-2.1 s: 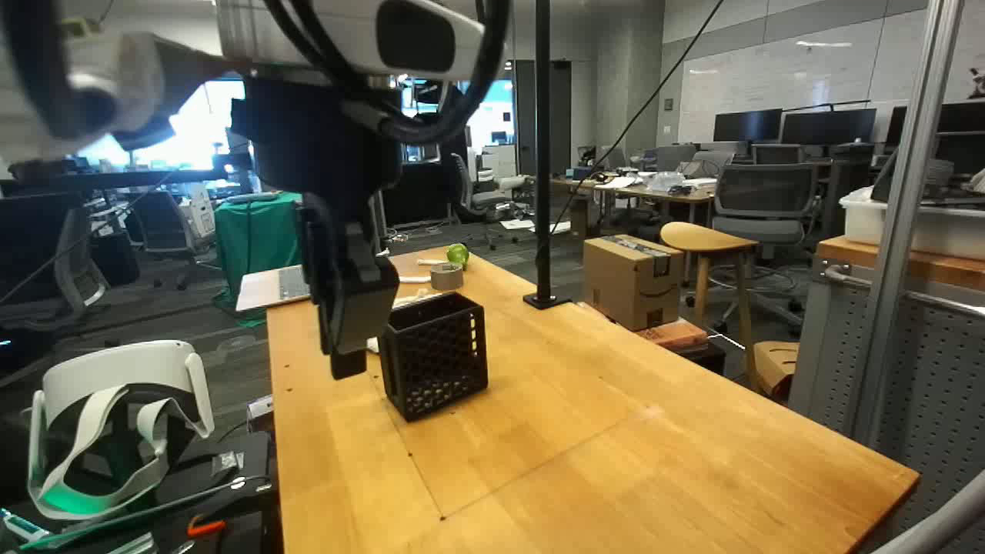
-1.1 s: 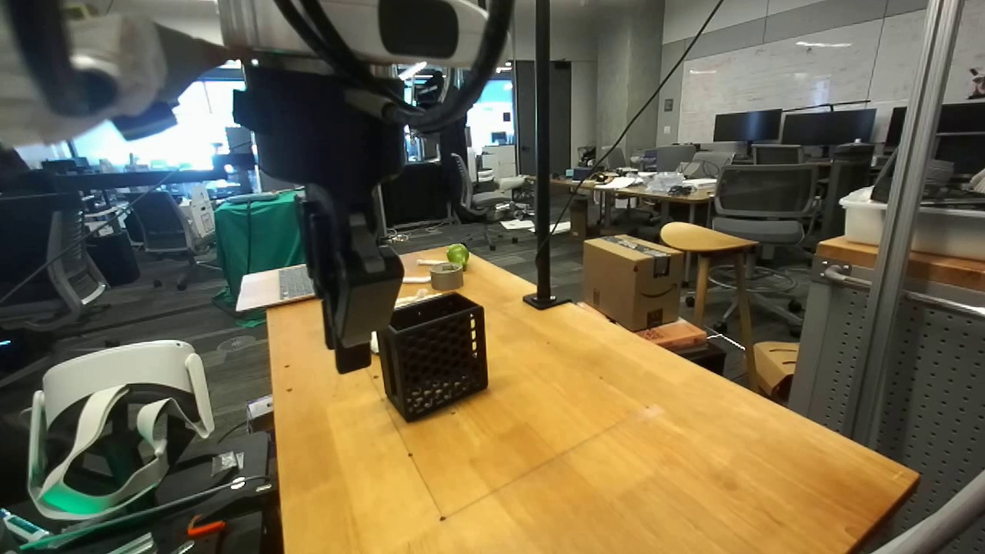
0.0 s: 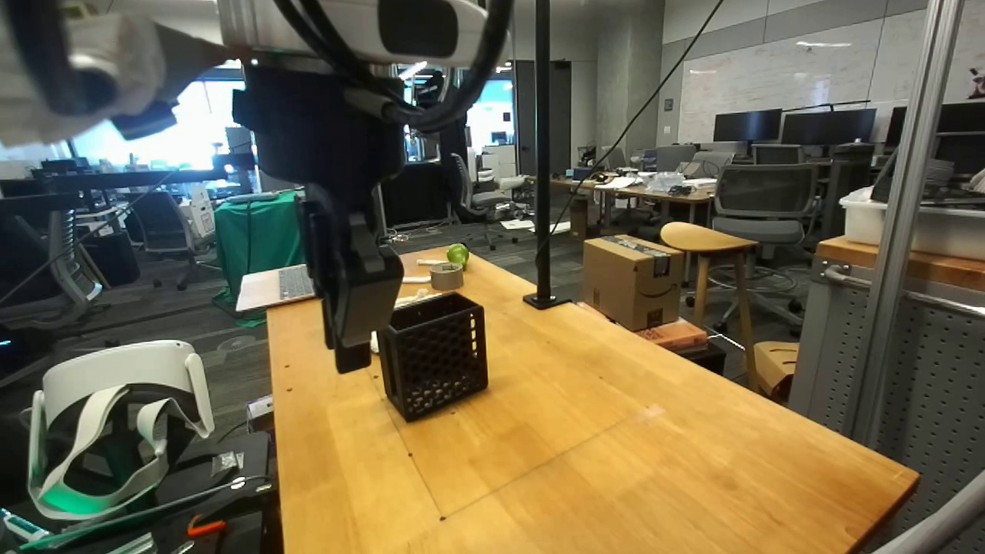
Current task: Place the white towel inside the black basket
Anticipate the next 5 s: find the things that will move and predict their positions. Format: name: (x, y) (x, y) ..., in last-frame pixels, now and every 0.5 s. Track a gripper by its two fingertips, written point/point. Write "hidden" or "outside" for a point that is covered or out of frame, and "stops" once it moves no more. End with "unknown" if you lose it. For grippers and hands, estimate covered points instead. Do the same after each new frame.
gripper: (352, 373)/(341, 350) (365, 367)/(339, 333) (407, 272)/(346, 261) (403, 238)/(345, 241) (403, 254)/(347, 258) (403, 254)/(348, 261) (407, 267)/(366, 278) (419, 294)/(393, 308) (409, 322)/(388, 335) (405, 323)/(397, 329) (407, 306)/(403, 308)

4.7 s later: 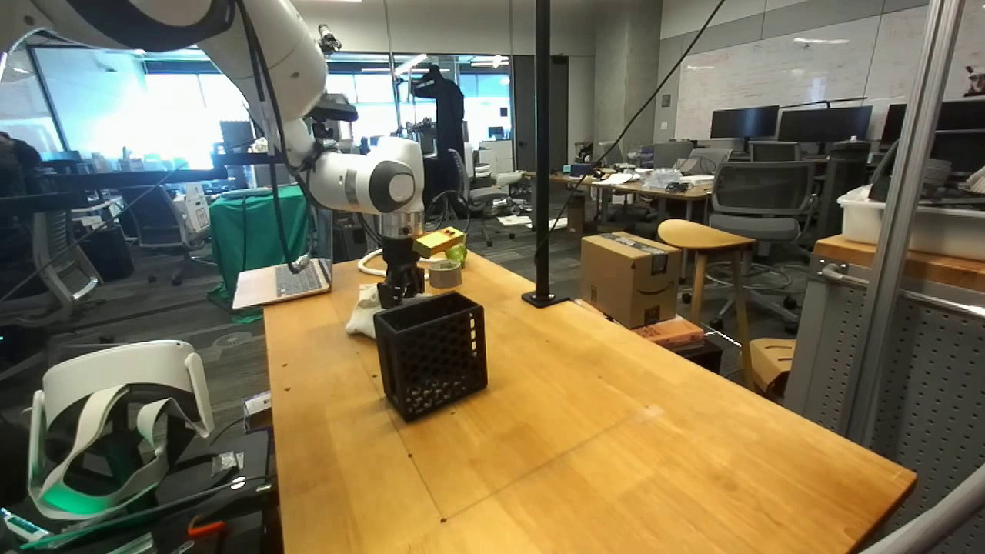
white towel: (394, 312) (401, 302) (395, 270) (387, 236) (413, 248) (428, 291) (424, 302) (421, 301) (412, 301) (407, 310) (417, 323)
gripper: (405, 316)/(401, 318) (408, 293)/(403, 295) (396, 243)/(390, 246) (381, 206)/(371, 210) (410, 216)/(400, 220) (442, 262)/(433, 266) (434, 290)/(426, 293) (428, 288)/(419, 291) (406, 276)/(397, 278) (407, 282)/(397, 284) (433, 296)/(425, 299)

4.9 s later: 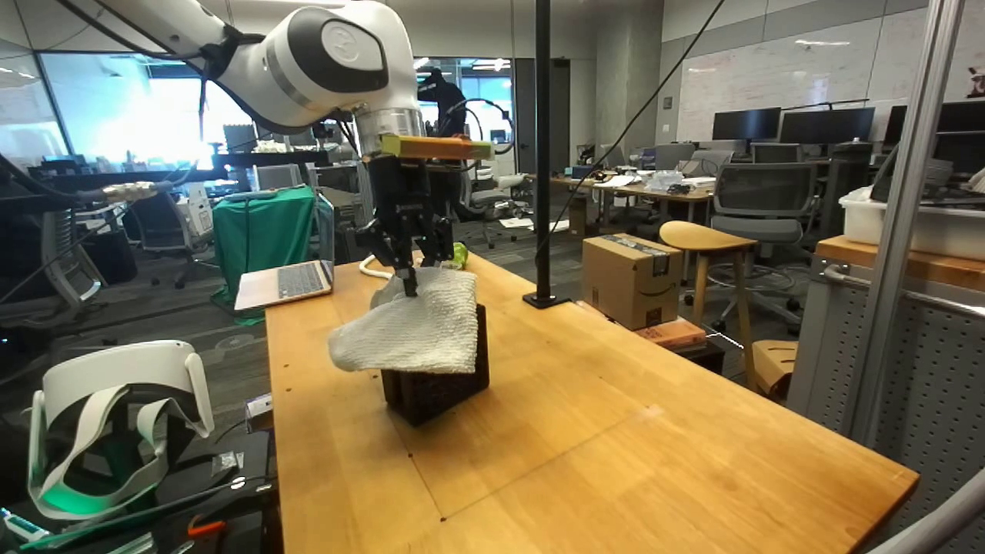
white towel: (414, 323) (426, 324) (429, 323) (428, 319) (427, 316) (426, 315) (426, 315) (427, 317) (431, 317) stops
gripper: (425, 293)/(416, 295) (445, 309)/(437, 312) (448, 325)/(442, 328) (450, 323)/(437, 330) (452, 292)/(420, 310) (438, 255)/(409, 269) (428, 278)/(421, 281) (433, 303)/(429, 305) (445, 330)/(441, 332) (454, 339)/(450, 341) (452, 334)/(449, 336)

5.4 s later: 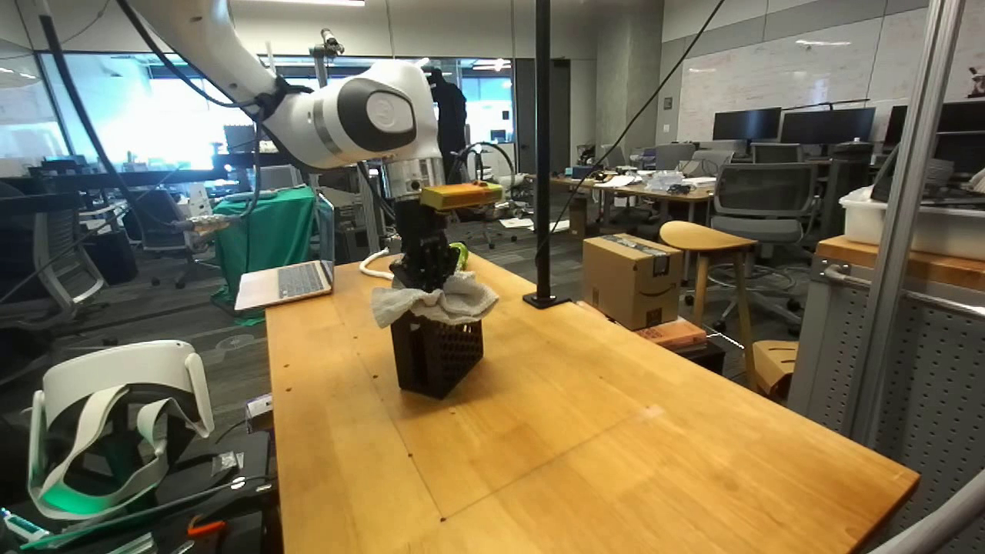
gripper: (439, 314)/(435, 316) (418, 272)/(414, 274) (391, 262)/(387, 263) (388, 288)/(385, 290) (399, 298)/(395, 299) (407, 280)/(404, 281) (405, 270)/(401, 272) (405, 278)/(401, 279) (411, 278)/(407, 280) (424, 274)/(420, 276) (449, 276)/(446, 278)

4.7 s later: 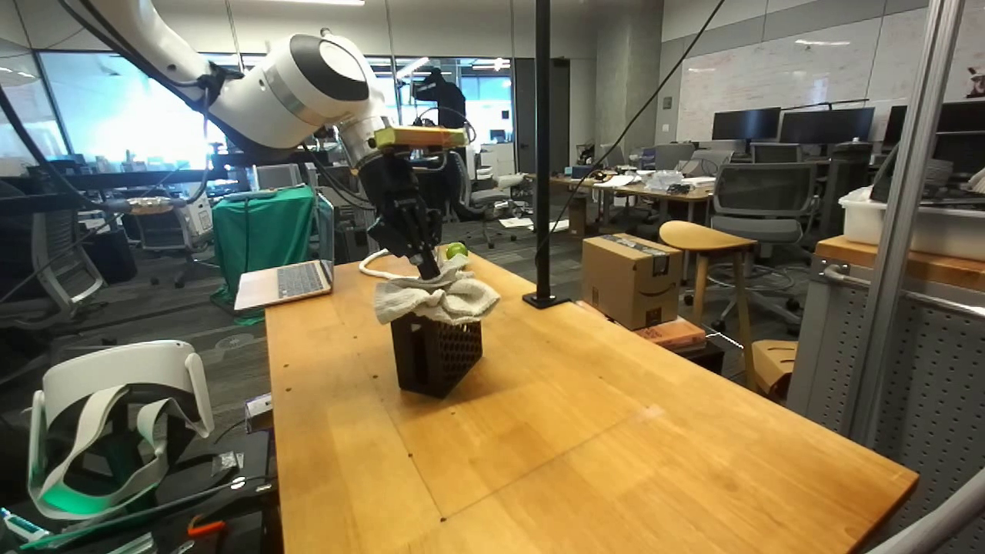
white towel: (437, 300) (439, 302) (439, 303) (434, 309) (429, 315) (424, 320) stops
gripper: (435, 276)/(431, 277) (454, 281)/(451, 282) (450, 298)/(447, 300) (447, 336)/(444, 338) (445, 343)/(441, 345) (430, 324)/(427, 325) (404, 267)/(400, 268) (382, 275)/(378, 276) (372, 299)/(367, 300) (364, 313)/(358, 314) (371, 318)/(366, 319)

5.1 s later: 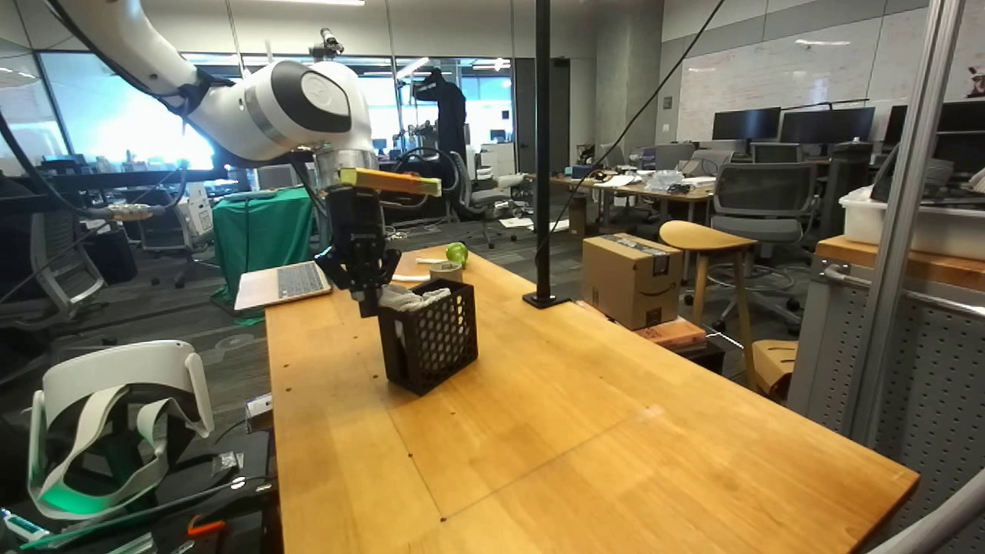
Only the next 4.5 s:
white towel: (422, 320) (425, 320) (428, 318) (429, 317) (433, 318) (445, 324) (451, 331) (453, 335) (448, 332) (441, 325)
black basket: (428, 336) (428, 336) (429, 332) (429, 331) (433, 331) (446, 331) (452, 331) (454, 331) (449, 329) (441, 325)
gripper: (374, 315)/(369, 316) (395, 296)/(390, 298) (405, 289)/(401, 291) (410, 291)/(406, 293) (422, 297)/(418, 299) (444, 306)/(440, 308) (457, 319)/(454, 320) (456, 335)/(453, 337) (450, 331)/(447, 333) (423, 287)/(420, 288)

